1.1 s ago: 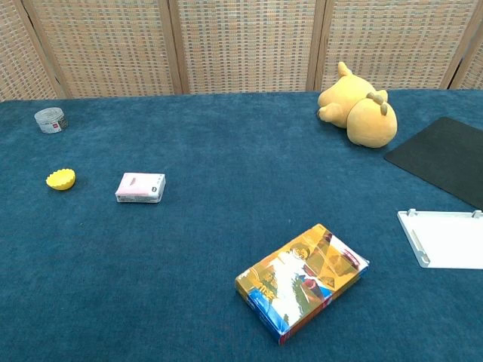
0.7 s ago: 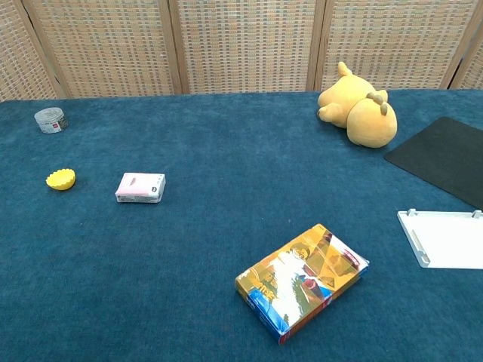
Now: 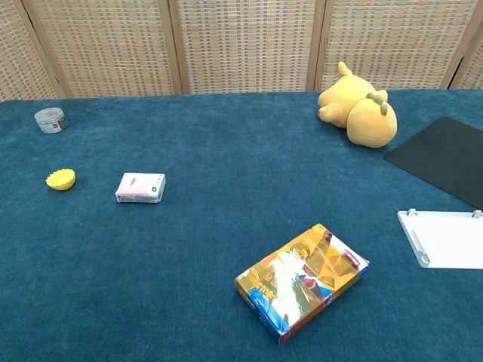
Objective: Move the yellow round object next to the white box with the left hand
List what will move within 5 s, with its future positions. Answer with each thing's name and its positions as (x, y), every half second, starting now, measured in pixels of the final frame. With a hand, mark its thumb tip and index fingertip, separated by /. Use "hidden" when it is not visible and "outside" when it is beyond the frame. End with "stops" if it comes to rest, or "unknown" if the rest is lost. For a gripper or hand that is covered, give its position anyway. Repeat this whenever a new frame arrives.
yellow round fluted cup: (61, 179) (61, 179) (61, 179) (61, 179) (61, 179) (61, 179) (61, 180) (57, 182) (78, 158) (133, 152) (166, 162)
left robot hand: outside outside (9, 152)/(27, 115) (22, 166)/(42, 137) (33, 181)/(50, 156) (46, 187)/(61, 163) (56, 192)/(70, 169) (54, 192)/(66, 171) (75, 167)/(87, 147) (131, 162)/(143, 140) (163, 173)/(175, 151)

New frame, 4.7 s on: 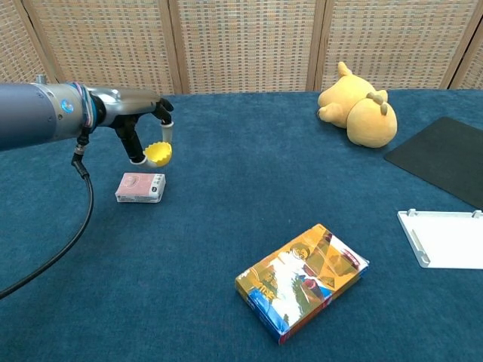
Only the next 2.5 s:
yellow round fluted cup: (158, 155) (172, 169) (186, 184) (192, 189) stops
left robot hand: (155, 164)/(168, 143) (169, 180)/(181, 158) (180, 192)/(192, 170) (189, 192)/(209, 155) (183, 155)/(202, 97) (11, 141)/(20, 51)

